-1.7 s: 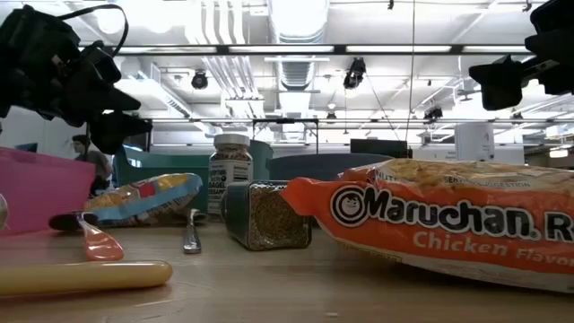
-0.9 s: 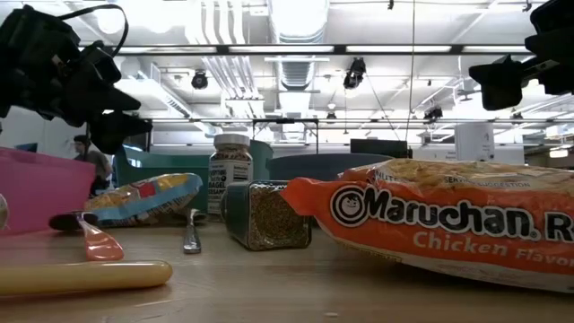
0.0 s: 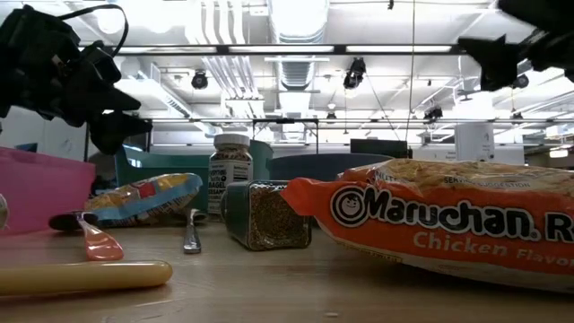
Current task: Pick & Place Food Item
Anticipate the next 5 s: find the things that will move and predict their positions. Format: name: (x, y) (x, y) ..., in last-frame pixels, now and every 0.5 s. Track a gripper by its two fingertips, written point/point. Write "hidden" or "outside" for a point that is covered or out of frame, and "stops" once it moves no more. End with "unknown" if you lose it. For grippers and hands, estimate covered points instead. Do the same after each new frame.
robot's left gripper: (150, 128)/(137, 108) (161, 108)/(152, 87) (178, 74)/(168, 48) (208, 69)/(211, 37) (188, 96)/(204, 68) (168, 139)/(196, 123) (172, 175)/(203, 164) (171, 181)/(201, 173) (165, 195)/(194, 186) (163, 204)/(189, 196) (173, 203)/(173, 203)
robot's right gripper: (488, 12)/(455, 46) outside/(450, 31) (450, 28)/(444, 54) (450, 25)/(445, 52) (451, 19)/(445, 45) stops

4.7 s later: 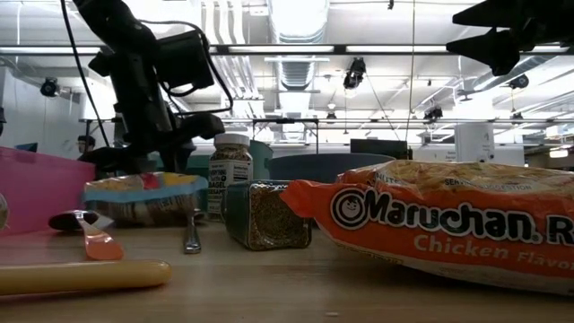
blue and yellow snack bag: (144, 199) (142, 196) (133, 176) (146, 135) (125, 87) (114, 67) (125, 68) (150, 84) (195, 95) (218, 111) (226, 131)
robot's left gripper: (165, 206)/(180, 201) (172, 203)/(172, 203) (174, 165)/(174, 165) (184, 120)/(184, 120) (175, 81)/(175, 81) (105, 65)/(105, 65) (110, 66)/(110, 66) (158, 60)/(158, 60) (207, 70)/(207, 70) (236, 104)/(236, 104) (245, 124)/(245, 124)
robot's right gripper: (451, 22)/(445, 47) (451, 22)/(445, 47) (451, 26)/(445, 50) (451, 28)/(445, 48) (451, 28)/(445, 48) (451, 29)/(445, 48) (451, 36)/(445, 54) (451, 33)/(444, 53) stops

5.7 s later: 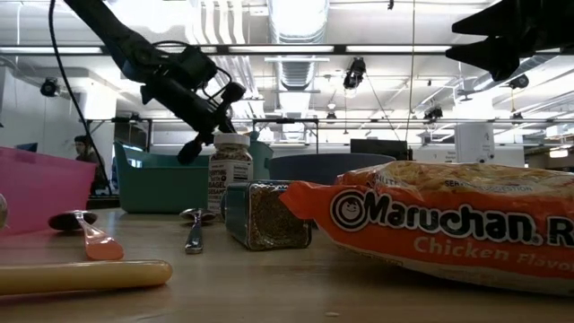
robot's left gripper: (247, 149)/(247, 149) (245, 154)/(245, 154) (246, 153)/(246, 153) (248, 166)/(248, 166) (250, 169)/(250, 169) (247, 172)/(256, 162) (249, 168)/(266, 145) (253, 150)/(271, 129) (224, 124)/(249, 107) (216, 97)/(244, 72) (221, 102)/(251, 78)

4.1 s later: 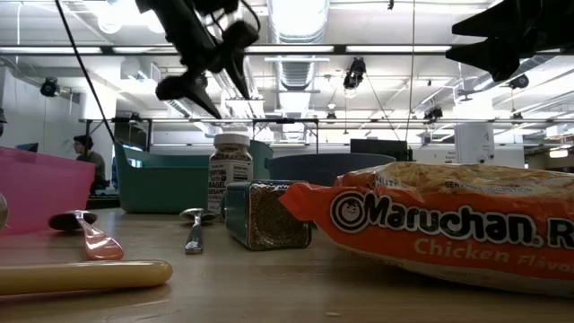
white-lidded bagel seasoning jar: (231, 178) (231, 178) (231, 178) (231, 178) (231, 178) (231, 178) (231, 177) (231, 176) (231, 175) (220, 160) (188, 108)
robot's left gripper: (220, 117)/(246, 99) (216, 95)/(244, 70) (224, 102)/(255, 80) (229, 114)/(255, 100) (223, 130)/(246, 120) (224, 144)/(247, 134) (220, 154)/(243, 145) (217, 159)/(240, 150) (222, 162)/(237, 156) (202, 150)/(217, 144) (191, 96)/(206, 86)
robot's right gripper: (451, 32)/(445, 55) (451, 34)/(445, 54) (451, 33)/(444, 57) (450, 33)/(444, 58) (450, 33)/(444, 59) (449, 36)/(443, 61) (450, 45)/(444, 67) (450, 45)/(444, 67) (449, 46)/(443, 68) (449, 49)/(443, 70) (449, 52)/(443, 72)

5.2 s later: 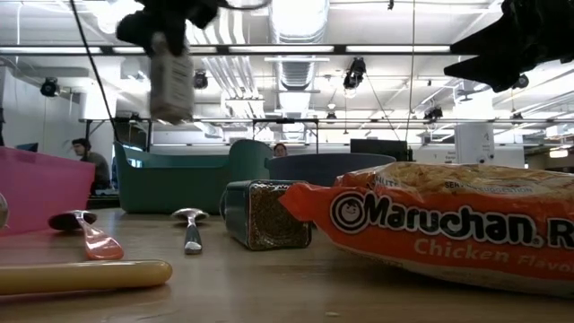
white-lidded bagel seasoning jar: (171, 79) (65, 77) (20, 133) (38, 170) (56, 172) (62, 173) stops
pink plastic bin: (39, 191) (39, 191) (39, 191) (39, 191) (48, 190) stops
round glass spice jar: (2, 212) (2, 212) (2, 212) (2, 212) (12, 214) (18, 215) (13, 215) (6, 214) stops
robot's left gripper: (161, 69)/(174, 56) (66, 64)/(61, 51) (27, 120)/(17, 112) (44, 150)/(25, 145) (77, 152)/(58, 150) (79, 153)/(59, 150) (61, 152)/(40, 150) (70, 137)/(52, 130) (55, 132)/(36, 125) (89, 101)/(77, 84) (191, 87)/(204, 61)

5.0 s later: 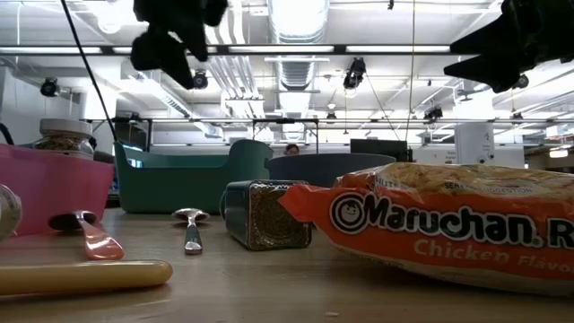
robot's left gripper: (191, 87)/(204, 61) (259, 59)/(277, 24) (275, 53)/(292, 21) (272, 60)/(286, 33) (269, 66)/(284, 43) (271, 64)/(284, 39) (269, 64)/(283, 38) (266, 69)/(279, 43) stops
robot's right gripper: (449, 51)/(443, 71) (447, 14)/(441, 50) (444, 16)/(447, 54) (448, 23)/(461, 57) (498, 81)/(535, 92) (522, 126)/(549, 137) (519, 159)/(542, 164) (534, 191)/(550, 191) (551, 214)/(560, 211) (544, 220)/(545, 220) (527, 189)/(527, 189)

